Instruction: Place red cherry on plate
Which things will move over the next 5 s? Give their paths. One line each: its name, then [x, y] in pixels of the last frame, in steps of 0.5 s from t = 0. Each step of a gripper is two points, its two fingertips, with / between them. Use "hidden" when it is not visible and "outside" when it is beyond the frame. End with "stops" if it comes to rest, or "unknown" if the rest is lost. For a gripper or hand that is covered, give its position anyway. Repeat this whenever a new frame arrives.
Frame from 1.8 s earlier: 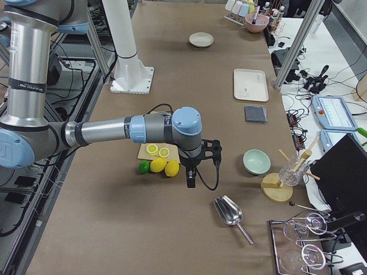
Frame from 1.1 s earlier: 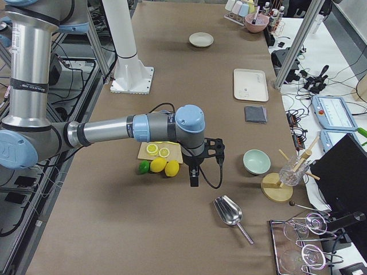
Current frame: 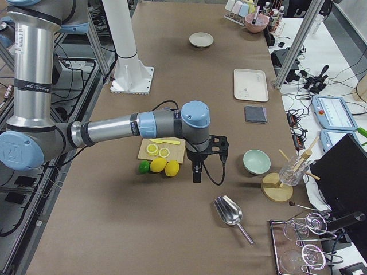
cream round plate: [201, 40] [201, 40] [201, 40] [201, 40] [201, 40] [204, 41] [208, 39] [214, 33] [218, 30] [204, 54] [191, 77]
robot's left gripper: outside outside [209, 9]/[210, 12] [206, 27]/[207, 31] [204, 35]/[204, 39] [204, 38]/[204, 39] [204, 35]/[204, 35] [208, 27]/[208, 27] [213, 26]/[213, 26] [199, 52]/[200, 52] [186, 69]/[187, 70]
robot's right gripper: [198, 162]/[198, 181] [198, 160]/[198, 180] [198, 160]/[198, 179] [201, 158]/[201, 178] [203, 158]/[203, 178] [203, 159]/[203, 178] [203, 158]/[204, 177] [206, 157]/[206, 176] stops

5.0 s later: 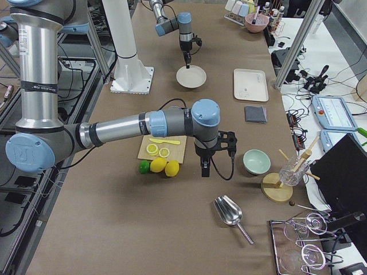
cream round plate: [191, 76] [189, 80] [188, 83] stops
robot's left gripper: [187, 68]/[187, 69] [184, 75]/[184, 75] [192, 58]/[195, 62] [206, 28]/[207, 31] [211, 2]/[211, 6] outside outside stops
robot's right gripper: [205, 155]/[205, 175] [205, 155]/[205, 175] [204, 156]/[204, 176] [203, 157]/[203, 177] [203, 158]/[203, 177] [202, 161]/[201, 181] [203, 157]/[201, 177] [213, 137]/[210, 155] [213, 113]/[214, 132] [209, 106]/[211, 124] [196, 108]/[199, 123]

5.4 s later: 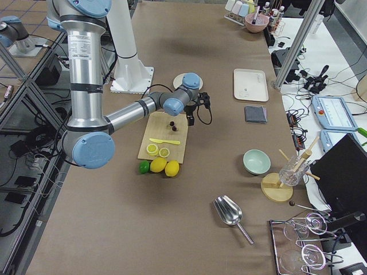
pair of dark red cherries: [173, 126] [173, 126] [173, 126] [173, 126] [173, 126] [173, 126] [173, 126] [179, 123] [181, 113] [182, 98] [184, 82]
robot's right gripper: [187, 112]/[191, 125] [177, 119]/[180, 131] [174, 122]/[178, 134] [174, 126]/[177, 138] [175, 126]/[178, 137] [175, 126]/[177, 136] [174, 127]/[176, 134] [178, 127]/[178, 130] [196, 101]/[197, 104] [196, 76]/[197, 79] [187, 72]/[187, 74]

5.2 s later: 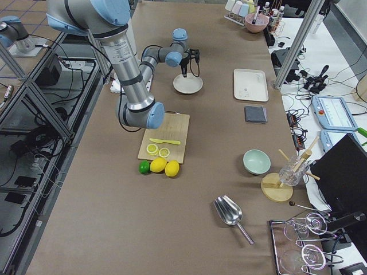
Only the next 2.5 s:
robot's right gripper: [185, 75]/[186, 78] [188, 74]/[188, 82] [201, 82]/[202, 92] [212, 114]/[213, 127] [215, 148]/[215, 165] [213, 160]/[213, 179]

